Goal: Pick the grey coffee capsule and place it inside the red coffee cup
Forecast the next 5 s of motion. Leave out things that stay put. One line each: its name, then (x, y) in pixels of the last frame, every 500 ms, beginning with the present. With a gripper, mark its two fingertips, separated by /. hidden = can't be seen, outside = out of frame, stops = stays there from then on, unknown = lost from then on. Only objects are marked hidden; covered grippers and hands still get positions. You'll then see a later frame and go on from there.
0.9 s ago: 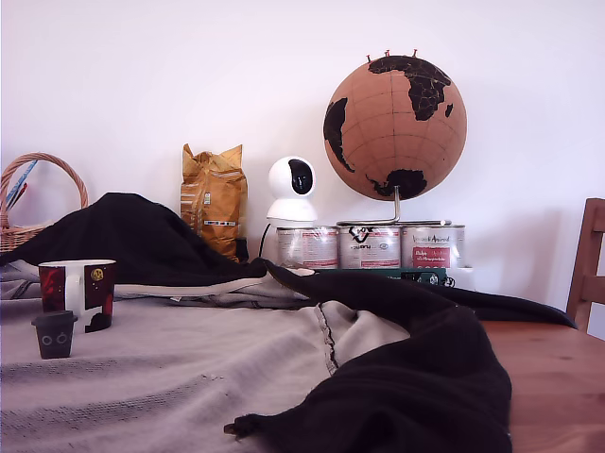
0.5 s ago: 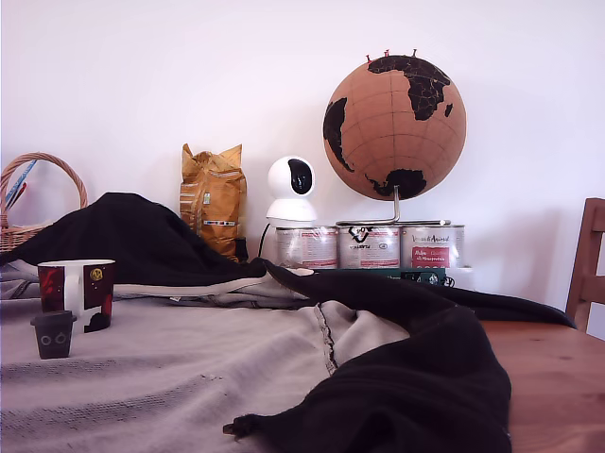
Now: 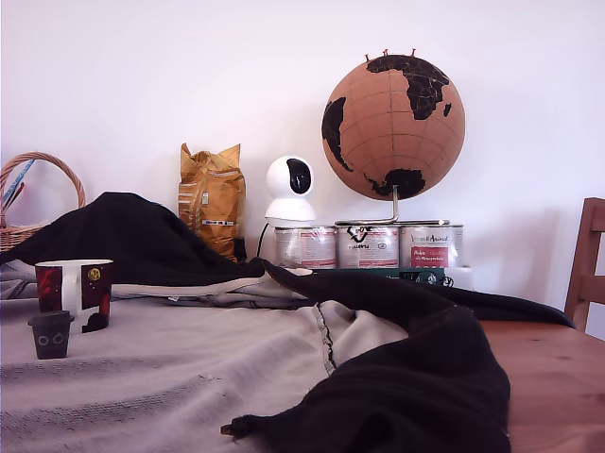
grey coffee capsule: (53, 334) (53, 334) (53, 334) (53, 334) (53, 334) (85, 280) (86, 248) (83, 232) hidden hidden hidden
gripper: outside outside outside/(27, 240) (19, 300)/(77, 293) (48, 339)/(90, 334) (100, 285)/(122, 277) (125, 216)/(145, 210) (78, 239)/(100, 233) (59, 260)/(93, 254) (52, 198)/(79, 194) (47, 137)/(48, 137)

